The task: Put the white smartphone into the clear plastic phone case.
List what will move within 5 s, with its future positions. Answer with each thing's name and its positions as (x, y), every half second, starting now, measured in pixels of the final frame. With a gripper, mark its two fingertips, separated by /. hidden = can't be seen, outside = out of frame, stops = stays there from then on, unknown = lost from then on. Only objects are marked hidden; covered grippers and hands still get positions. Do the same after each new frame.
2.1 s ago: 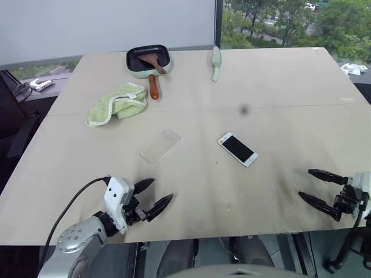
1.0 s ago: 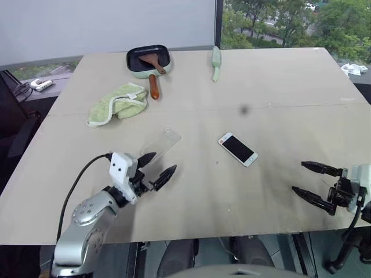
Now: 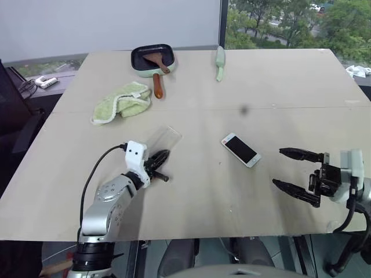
clear plastic phone case: (162, 144) (173, 151) (184, 160) (186, 160) (185, 160) (201, 167) (212, 186) stops
left gripper: (168, 150)/(170, 151) (180, 153)/(188, 160) (194, 156)/(207, 170) (190, 156)/(205, 166) (193, 162)/(196, 163) (208, 173)/(210, 175) (222, 193)/(223, 198) (198, 163)/(209, 192) (183, 162)/(194, 188) (176, 158)/(190, 182) (175, 151)/(189, 174)
right gripper: (279, 151)/(272, 180) (283, 160)/(277, 190) (289, 171)/(282, 201) (288, 167)/(282, 197) (288, 167)/(282, 197) (286, 166)/(281, 196) (286, 168)/(280, 197) (269, 155)/(253, 173) (256, 149)/(240, 166) (251, 148)/(235, 162) (245, 148)/(232, 163)

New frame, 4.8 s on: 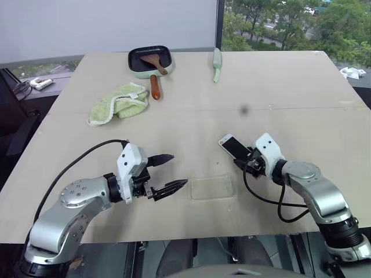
white smartphone: (239, 149) (232, 158) (226, 173) (222, 186) (221, 186) (221, 185) (220, 184) (220, 184) (221, 184) (221, 188) (221, 188)
left gripper: (174, 156)/(188, 180) (179, 148)/(192, 168) (196, 163)/(201, 172) (207, 175)/(207, 178) (209, 182)/(210, 185) (211, 187)/(212, 190) (210, 185)/(210, 187) stops
right gripper: (249, 147)/(234, 160) (239, 151)/(231, 169) (230, 162)/(229, 185) (225, 173)/(230, 198) (226, 173)/(230, 197) (227, 173)/(230, 197) (236, 174)/(238, 193) (234, 181)/(234, 184) (237, 156)/(237, 158) (236, 170)/(236, 173) (223, 177)/(223, 180)

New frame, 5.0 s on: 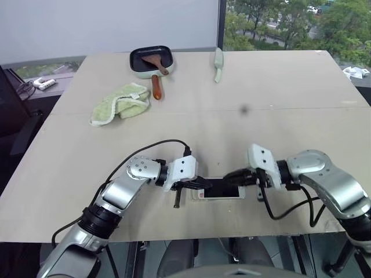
left gripper: (212, 184)/(213, 186) (212, 184)/(212, 186) (212, 185)/(212, 187) (211, 184)/(212, 187) (211, 184)/(212, 186) (210, 184)/(210, 186) (210, 183)/(210, 186) (213, 185)/(213, 188) (216, 187)/(216, 189) (193, 188)/(194, 191) (191, 188)/(191, 191)
right gripper: (223, 177)/(223, 180) (224, 193)/(224, 196) (223, 186)/(223, 189) (228, 189)/(228, 192) (236, 203)/(236, 206) (233, 203)/(233, 206) (233, 197)/(233, 200) (246, 184)/(246, 187) (259, 171)/(259, 174) (253, 176)/(253, 179) (251, 179)/(251, 182)

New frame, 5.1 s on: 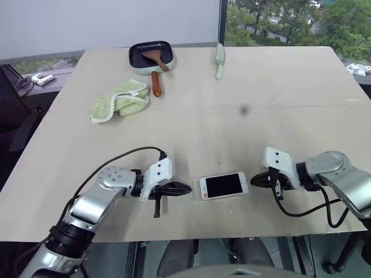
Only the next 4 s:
clear plastic phone case: (215, 188) (229, 185) stops
white smartphone: (224, 185) (230, 183) stops
left gripper: (192, 188)/(192, 191) (206, 185)/(206, 187) (209, 183)/(209, 185) (212, 180)/(212, 182) (218, 180)/(218, 182) (224, 180)/(224, 182) (215, 178)/(217, 183) (197, 174)/(202, 184) (180, 170)/(187, 184)
right gripper: (250, 180)/(250, 183) (252, 178)/(252, 181) (254, 179)/(254, 182) (257, 177)/(257, 180) (253, 168)/(252, 171) (248, 159)/(248, 162) (251, 171)/(250, 176) (264, 169)/(260, 180) (276, 167)/(270, 183)

